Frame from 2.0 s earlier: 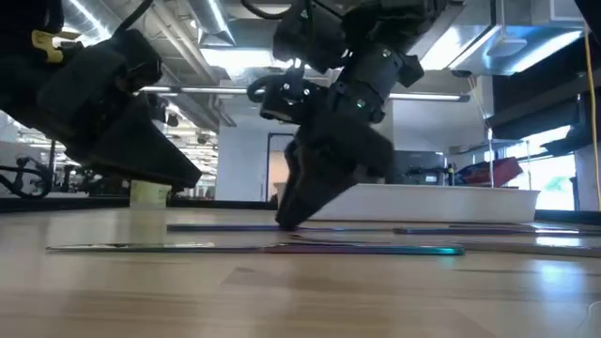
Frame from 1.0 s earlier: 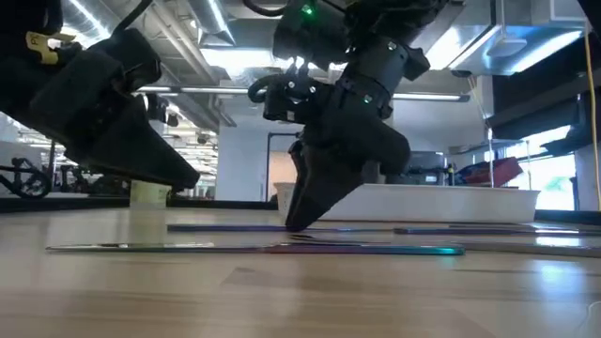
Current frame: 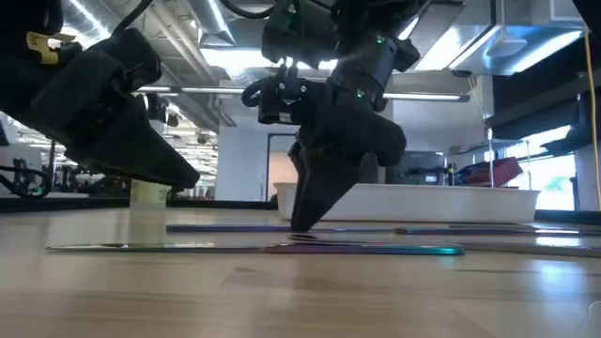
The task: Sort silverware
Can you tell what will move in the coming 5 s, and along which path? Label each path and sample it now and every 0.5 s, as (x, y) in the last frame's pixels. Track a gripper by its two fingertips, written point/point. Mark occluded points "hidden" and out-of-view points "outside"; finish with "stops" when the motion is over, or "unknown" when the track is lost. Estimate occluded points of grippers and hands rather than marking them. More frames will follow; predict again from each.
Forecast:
iridescent table knife: (280, 228) (270, 228) (267, 228) (267, 228) (267, 228) (267, 228) (267, 227) (267, 227) (281, 227) (315, 228) (336, 228)
left gripper: (193, 187)/(199, 175) (193, 187)/(199, 175) (192, 191)/(198, 181) (203, 196)/(208, 188) (210, 210)/(216, 202) (208, 230)/(216, 223) (210, 230)/(218, 223) (216, 225)/(224, 216) (220, 221)/(226, 212) stops
right gripper: (293, 226)/(300, 232) (284, 211)/(290, 216) (273, 202)/(280, 207) (266, 209)/(273, 216) (263, 218)/(271, 226) (261, 223)/(269, 231) (272, 225)/(280, 230) (283, 226)/(290, 231) (295, 226)/(302, 230) (323, 227)/(331, 231) (328, 225)/(339, 229)

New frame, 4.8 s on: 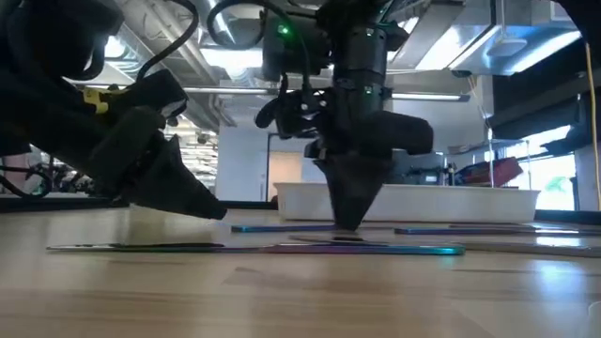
iridescent table knife: (336, 228) (336, 228) (336, 228) (336, 228) (336, 228) (341, 227) (340, 203) (342, 173) (349, 163) hidden hidden
right gripper: (340, 227)/(348, 231) (311, 221)/(325, 225) (317, 228)/(326, 232) (318, 228)/(325, 232) (318, 228)/(325, 232) (325, 227)/(332, 230) (326, 203)/(332, 205) (328, 171)/(334, 174) (334, 161)/(339, 164) (339, 181)/(344, 183) (341, 192)/(351, 195)

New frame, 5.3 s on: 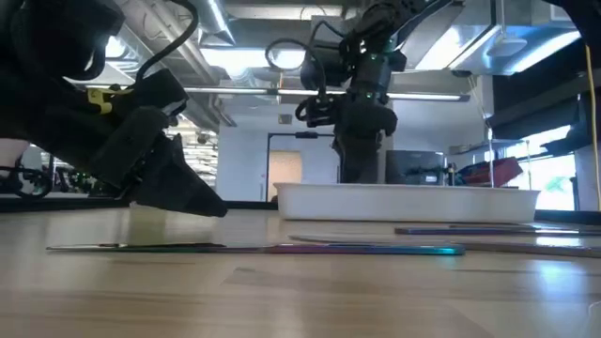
right gripper: (342, 192)/(355, 195) (360, 174)/(365, 173) (416, 164)/(422, 166) (444, 168)/(458, 170) (460, 184)/(477, 186) (466, 206)/(482, 208) (470, 228)/(484, 231) (471, 222)/(484, 225) (456, 220)/(470, 224) (455, 231)/(467, 235) (456, 232)/(468, 236)

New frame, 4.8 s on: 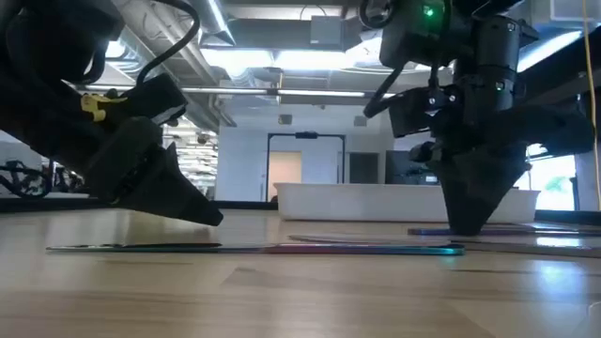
iridescent table knife: (512, 232) (512, 232) (511, 232) (506, 232) (499, 232) (500, 232) (501, 233) (496, 229) (496, 228) (472, 201) (429, 171)
right gripper: (456, 232)/(469, 236) (455, 232)/(467, 236) (454, 232)/(466, 235) (445, 221)/(457, 225) (443, 215)/(459, 219) (463, 229)/(482, 234) (471, 232)/(483, 236) (464, 227)/(475, 231) (471, 227)/(482, 230) (447, 197)/(456, 201) (404, 165)/(411, 169)

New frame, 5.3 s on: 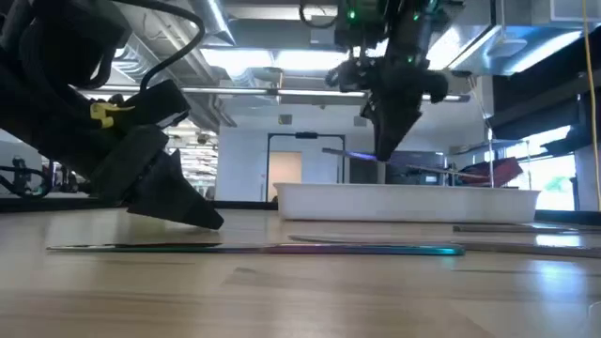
right gripper: (378, 160)/(384, 162) (377, 179)/(383, 181) (371, 186)/(378, 189) (418, 156)/(431, 154) (489, 170)/(513, 167) (517, 206)/(544, 208) (522, 228)/(544, 234) (523, 229)/(542, 234) (527, 229)/(544, 234) (534, 230)/(544, 234) (536, 227)/(546, 230)

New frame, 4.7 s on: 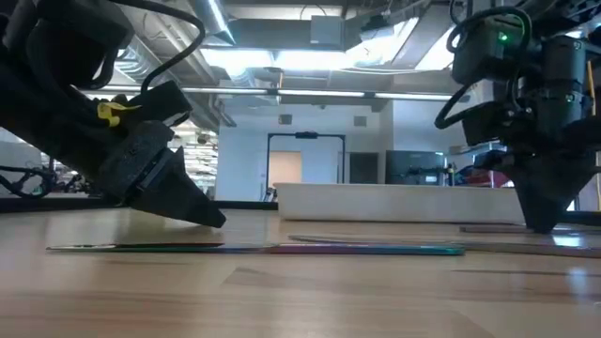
silver table knife: (547, 230) (547, 228) (535, 209) (535, 209) (501, 166) (422, 161) hidden hidden hidden hidden hidden
left gripper: (220, 227)/(226, 219) (220, 227)/(226, 219) (220, 227)/(226, 219) (220, 227)/(226, 219) (219, 228)/(225, 220) (219, 228)/(225, 220) (220, 227)/(226, 219) (219, 226)/(227, 218) (211, 227)/(226, 217) stops
right gripper: (534, 230)/(544, 234) (537, 224)/(547, 227) (518, 207)/(528, 210) (518, 207)/(528, 210) (467, 161)/(473, 164) (390, 155)/(395, 158) (382, 164)/(389, 166) (377, 162)/(386, 161) (377, 129)/(392, 126) (355, 168)/(362, 171) (332, 214)/(341, 221)

